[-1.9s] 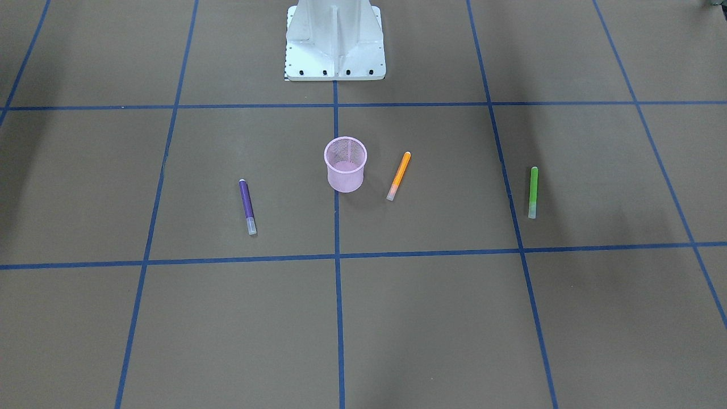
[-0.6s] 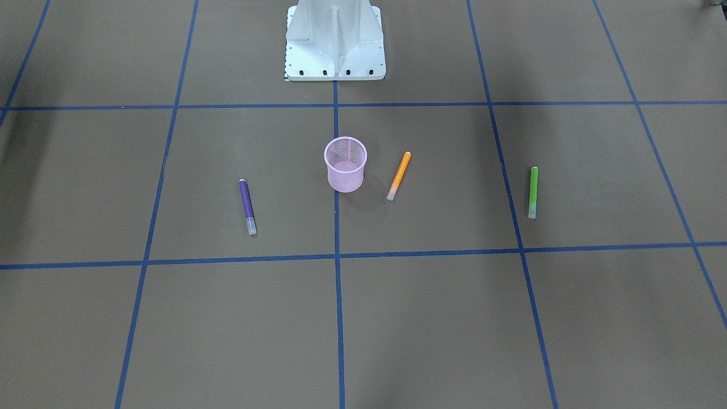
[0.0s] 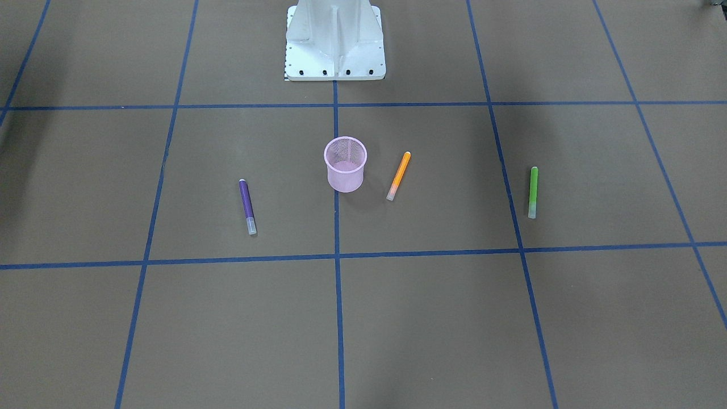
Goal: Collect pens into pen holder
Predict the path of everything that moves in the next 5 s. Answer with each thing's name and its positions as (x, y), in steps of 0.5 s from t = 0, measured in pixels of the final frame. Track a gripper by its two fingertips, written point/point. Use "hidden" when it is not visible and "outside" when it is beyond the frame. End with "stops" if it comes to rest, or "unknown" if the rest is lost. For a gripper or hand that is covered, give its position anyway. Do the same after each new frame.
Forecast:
yellow highlighter pen: hidden hidden hidden hidden hidden hidden hidden hidden (45, 216) (147, 191) (250, 165)
robot's left gripper: outside outside outside outside outside outside outside outside outside outside outside/(715, 146)
robot's right gripper: outside outside outside outside outside outside outside outside (55, 221)/(47, 227) (166, 192)/(159, 199) (285, 158)/(279, 165)

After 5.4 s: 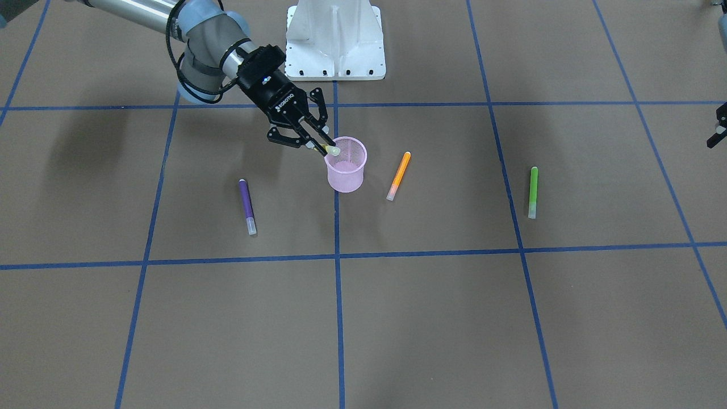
yellow highlighter pen: (326, 147) (334, 154) (343, 161) stops
robot's left gripper: outside/(710, 147) outside/(708, 147) outside/(708, 147) outside/(698, 149) (697, 177)/(654, 153) (639, 179)/(600, 160) (581, 190)/(543, 176) (559, 204)/(525, 191) (548, 210)/(524, 201) stops
robot's right gripper: (334, 149)/(328, 155) (355, 146)/(349, 151) (360, 146)/(346, 157) (375, 132)/(339, 159) (354, 147)/(311, 170) (248, 192)/(199, 208) (142, 201)/(91, 217) (95, 202)/(41, 219) (87, 202)/(33, 219) stops

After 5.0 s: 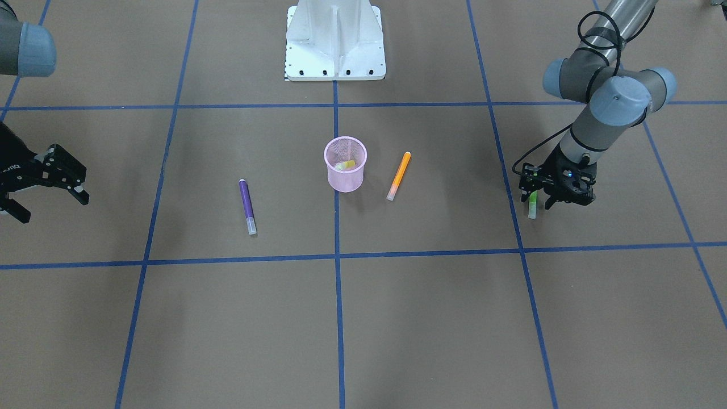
green highlighter pen: (533, 192) (533, 193) (531, 193) (497, 185) (462, 177) (423, 168) (373, 155) (344, 152) (345, 162) stops
robot's left gripper: (544, 207)/(523, 200) (541, 206)/(521, 199) (535, 204)/(525, 201) (523, 205)/(516, 202) (480, 204)/(473, 198) (395, 167)/(389, 159) (343, 149)/(339, 142) (337, 157)/(331, 148) (353, 168)/(329, 134) (376, 172)/(345, 138) (424, 153)/(384, 129)
robot's right gripper: (86, 202)/(32, 219) (86, 202)/(32, 219) (85, 202)/(31, 219) (86, 202)/(31, 219) (85, 203)/(31, 219) (85, 203)/(30, 220) (85, 204)/(30, 221) (85, 205)/(30, 221) (86, 205)/(30, 221) (93, 204)/(39, 219) (133, 203)/(83, 213)

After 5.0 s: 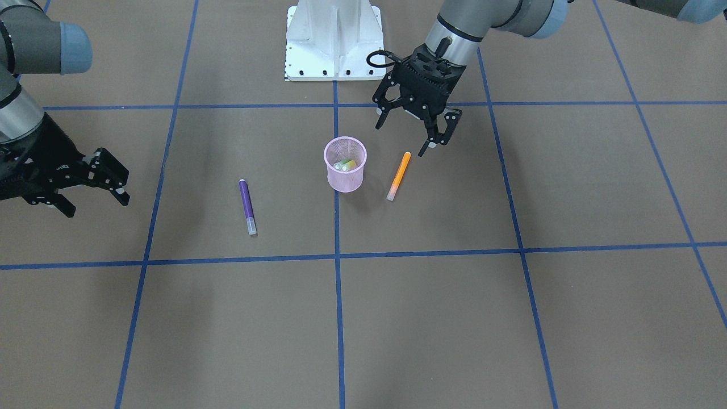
purple highlighter pen: (248, 207) (248, 207) (248, 207) (248, 207) (248, 207) (247, 207) (249, 206) (261, 200) (273, 193) (289, 182) (310, 164)
robot's left gripper: (420, 154)/(381, 129) (445, 150)/(405, 129) (445, 142)/(404, 121) (443, 141)/(402, 119) (442, 140)/(401, 119) (441, 141)/(400, 119) (441, 141)/(400, 120) (441, 142)/(400, 120) (442, 146)/(402, 126) (446, 154)/(407, 133) (455, 161)/(416, 140)
robot's right gripper: (128, 203)/(78, 214) (202, 197)/(156, 206) (252, 188)/(210, 199) (263, 206)/(224, 219) (263, 213)/(235, 223) (261, 216)/(241, 222) (256, 218)/(247, 221) (259, 214)/(252, 216) (269, 208)/(262, 210) (306, 180)/(297, 183) (321, 152)/(313, 155)

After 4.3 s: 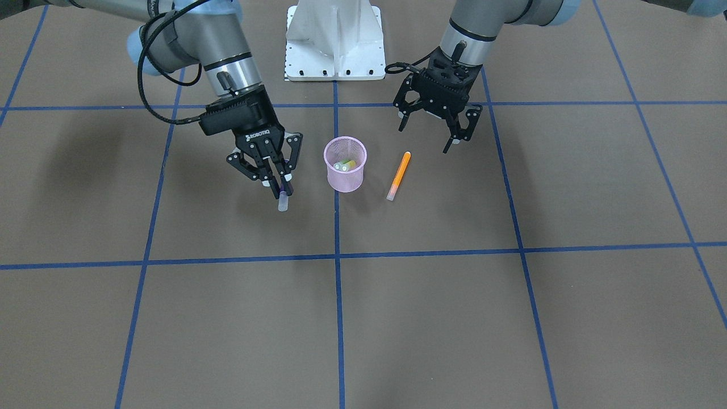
purple highlighter pen: (279, 190) (301, 172) (322, 154) (333, 147) (337, 150) stops
robot's left gripper: (443, 151)/(403, 130) (452, 159)/(414, 137) (457, 162)/(418, 141) (458, 163)/(419, 142) (458, 163)/(419, 142) (458, 165)/(419, 145) (456, 178)/(417, 162) (436, 195)/(401, 179) (414, 185)/(392, 175) (408, 185)/(388, 176) (402, 188)/(386, 180)
robot's right gripper: (289, 196)/(280, 199) (317, 163)/(309, 165) (330, 150)/(322, 152) (340, 160)/(332, 161) (351, 157)/(327, 161) (361, 155)/(317, 166) (305, 195)/(257, 200) (220, 211)/(168, 221) (186, 213)/(132, 225) stops

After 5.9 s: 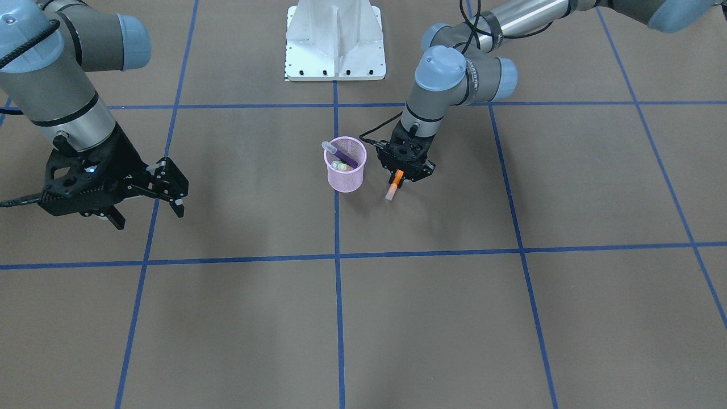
orange highlighter pen: (399, 176) (394, 172) (371, 154) (352, 140) (352, 145) (346, 149) stops
robot's left gripper: (400, 186)/(390, 181) (394, 183)/(388, 179) (362, 156)/(355, 150) (346, 148)/(341, 141) (346, 153)/(342, 146) (339, 158)/(334, 148) (343, 163)/(328, 132) (363, 181)/(340, 142) (453, 188)/(416, 155) (612, 177)/(567, 148) outside/(711, 130)
robot's right gripper: (180, 214)/(126, 226) (180, 214)/(126, 226) (180, 215)/(126, 226) (179, 215)/(125, 226) (179, 215)/(124, 227) (178, 215)/(123, 227) (178, 216)/(123, 227) (154, 214)/(97, 228) (61, 214)/(1, 230) outside outside

